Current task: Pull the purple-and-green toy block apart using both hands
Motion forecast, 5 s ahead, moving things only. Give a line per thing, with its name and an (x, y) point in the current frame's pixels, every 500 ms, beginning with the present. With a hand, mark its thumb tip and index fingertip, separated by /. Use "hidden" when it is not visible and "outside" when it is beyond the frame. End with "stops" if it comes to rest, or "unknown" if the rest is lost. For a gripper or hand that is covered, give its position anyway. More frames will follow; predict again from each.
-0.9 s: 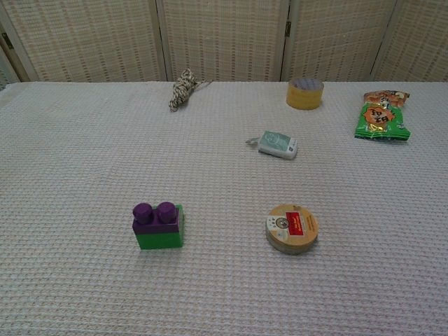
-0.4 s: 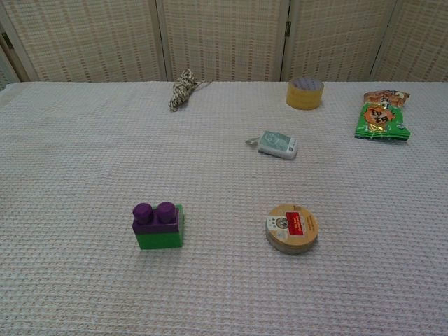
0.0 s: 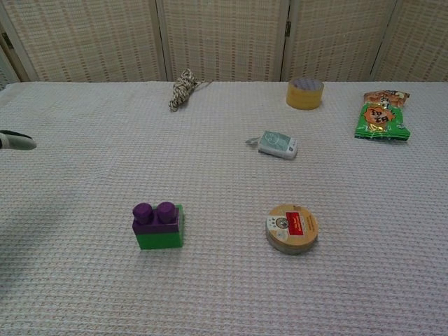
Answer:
purple toy block: (155, 218) (155, 218) (155, 218) (155, 218) (155, 218) (154, 213) (143, 198) (122, 144) (117, 98) (138, 78) (155, 78)
green toy block: (160, 228) (160, 228) (160, 228) (160, 228) (160, 228) (160, 223) (150, 209) (131, 157) (127, 117) (150, 101) (167, 102)
left robot hand: (0, 207)/(36, 146) (64, 202)/(99, 152) (120, 213)/(145, 173) (141, 220)/(158, 186) (149, 233)/(162, 201) (151, 227)/(159, 204) (139, 213)/(146, 190) (120, 160)/(125, 133) (117, 116)/(119, 90) (140, 96)/(137, 74) (157, 97)/(153, 77)
right robot hand: outside outside outside outside outside outside outside outside (425, 130)/(404, 55) (339, 139)/(319, 86) (270, 145)/(255, 102)

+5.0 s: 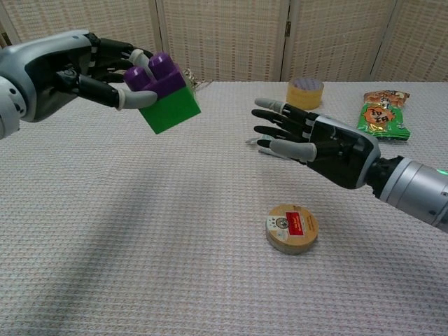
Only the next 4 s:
purple toy block: (155, 78) (181, 83) (201, 88) (209, 86) (185, 67) (130, 100) (113, 169) (115, 189) (116, 206)
green toy block: (167, 102) (193, 107) (213, 114) (226, 122) (251, 132) (306, 132) (386, 160) (435, 179) (422, 181)
left robot hand: (157, 97)/(153, 77) (183, 102)/(178, 81) (202, 109)/(198, 87) (209, 107)/(205, 85) (186, 89)/(182, 66) (132, 119)/(129, 94) (111, 183)/(117, 157) (111, 202)/(118, 178) (111, 187)/(127, 131)
right robot hand: (270, 145)/(255, 102) (247, 136)/(232, 101) (237, 130)/(223, 98) (235, 132)/(230, 105) (258, 142)/(253, 112) (311, 147)/(303, 110) (393, 181)/(369, 141) (445, 192)/(420, 160) (447, 188)/(419, 129)

